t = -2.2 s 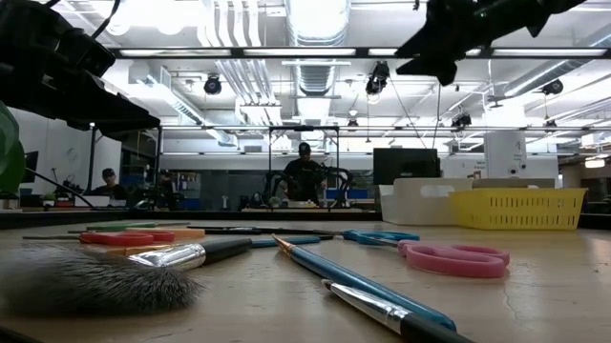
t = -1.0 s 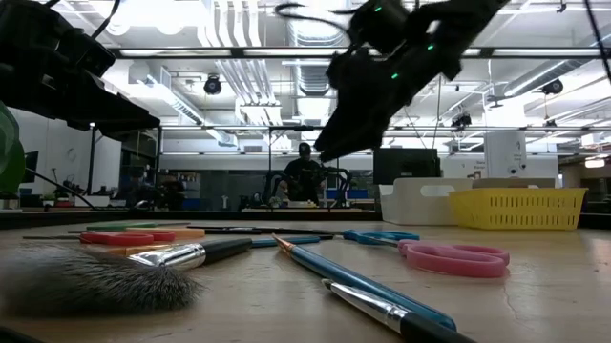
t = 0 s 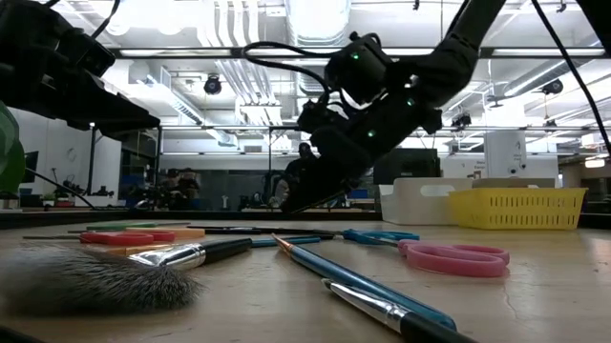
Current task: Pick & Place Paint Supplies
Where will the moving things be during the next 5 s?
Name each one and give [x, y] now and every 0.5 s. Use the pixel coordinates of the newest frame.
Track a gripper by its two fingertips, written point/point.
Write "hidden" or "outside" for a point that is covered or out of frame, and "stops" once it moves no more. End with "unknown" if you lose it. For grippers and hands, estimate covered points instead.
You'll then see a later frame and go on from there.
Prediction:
small black paintbrush: [300, 232] [300, 232] [300, 232] [300, 232] [300, 232] [300, 232] [297, 189] [298, 142] [343, 114] [402, 125] [426, 159]
robot's right gripper: [280, 208]/[287, 209] [287, 216]/[295, 214] [295, 230]/[301, 227] [286, 241]/[293, 237] [294, 243]/[294, 243] [293, 236]/[293, 236] [290, 207]/[290, 207] [291, 137]/[292, 137] [343, 109]/[344, 110] [408, 123]/[409, 123] [428, 160]/[428, 161]

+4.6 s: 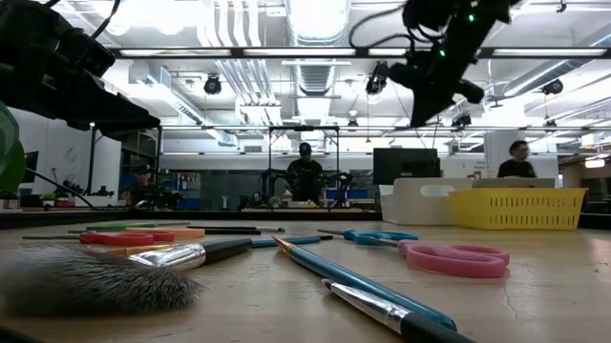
small black paintbrush: [414, 129] [429, 167] [439, 191] hidden hidden hidden hidden hidden hidden hidden hidden
robot's right gripper: [415, 129]/[415, 129] [431, 167]/[432, 167] [432, 198]/[432, 198] [429, 198]/[437, 199] [410, 180]/[417, 182] [359, 109]/[362, 113] [320, 102]/[321, 105] [264, 141]/[267, 146] [233, 177]/[237, 181] [231, 185]/[236, 189] [231, 191]/[239, 193]

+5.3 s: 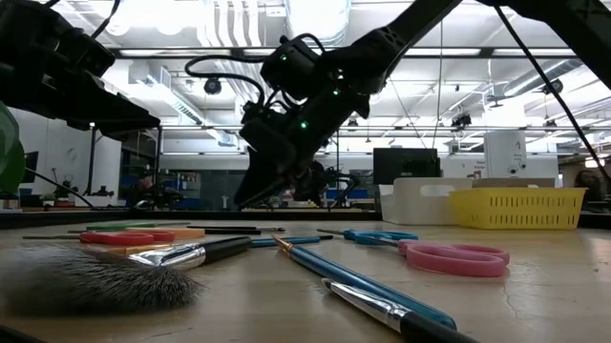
black paintbrush with silver ferrule: [236, 229] [236, 229] [236, 229] [238, 229] [239, 224] [248, 189] [276, 112] [345, 101] [396, 135] [426, 172] hidden
robot's right gripper: [236, 199]/[244, 201] [236, 226]/[244, 226] [241, 231]/[249, 229] [252, 235]/[252, 235] [252, 229]/[253, 229] [252, 182]/[253, 182] [288, 110]/[289, 110] [350, 101]/[351, 101] [404, 133]/[404, 133] [425, 178]/[426, 178] [420, 195]/[421, 195]

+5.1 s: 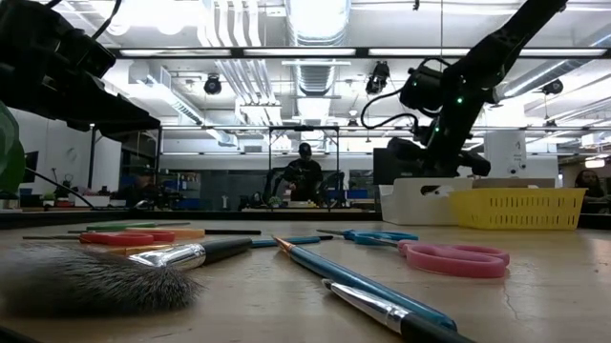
robot's right gripper: [420, 196]/[422, 196] [418, 196]/[425, 197] [389, 162]/[394, 164] [349, 119]/[349, 122] [304, 123]/[303, 126] [243, 166]/[245, 169] [227, 211]/[230, 213] [235, 227]/[238, 226] [242, 232]/[243, 232] [244, 233]/[244, 233] [244, 226]/[245, 226]

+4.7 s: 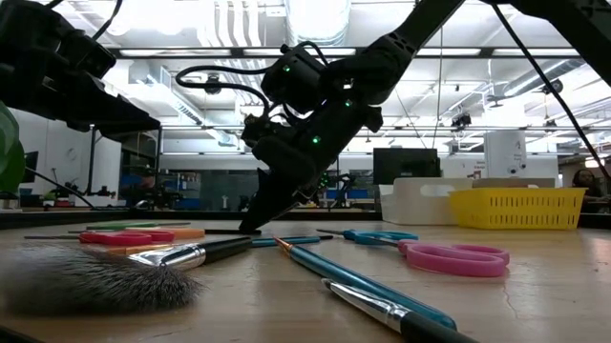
black paintbrush: [214, 232] [223, 208] [254, 167] [314, 147] [375, 156] [402, 171] hidden hidden hidden hidden hidden
robot's right gripper: [243, 232]/[244, 232] [245, 204]/[245, 204] [281, 160]/[281, 161] [335, 138]/[335, 139] [397, 152]/[397, 152] [422, 192]/[422, 192] [416, 207]/[417, 207] [416, 207]/[417, 207] [416, 206]/[417, 207] [416, 206]/[417, 206] [412, 206]/[422, 208]

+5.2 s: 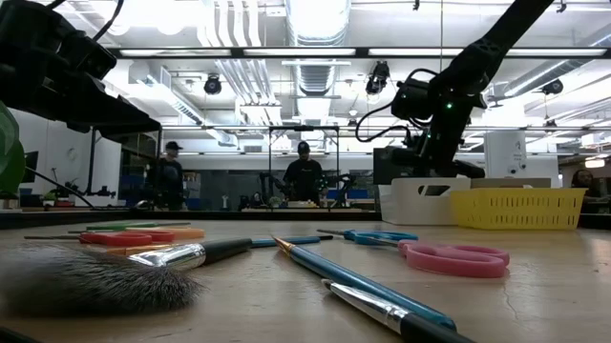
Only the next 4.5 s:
robot's right gripper: [412, 206]/[422, 208] [402, 160]/[411, 164] [362, 100]/[363, 106] [350, 99]/[341, 104] [309, 151]/[298, 153] [298, 222]/[288, 221] [301, 240]/[291, 236] [302, 241]/[302, 241] [302, 240]/[302, 239] [294, 200]/[294, 200]

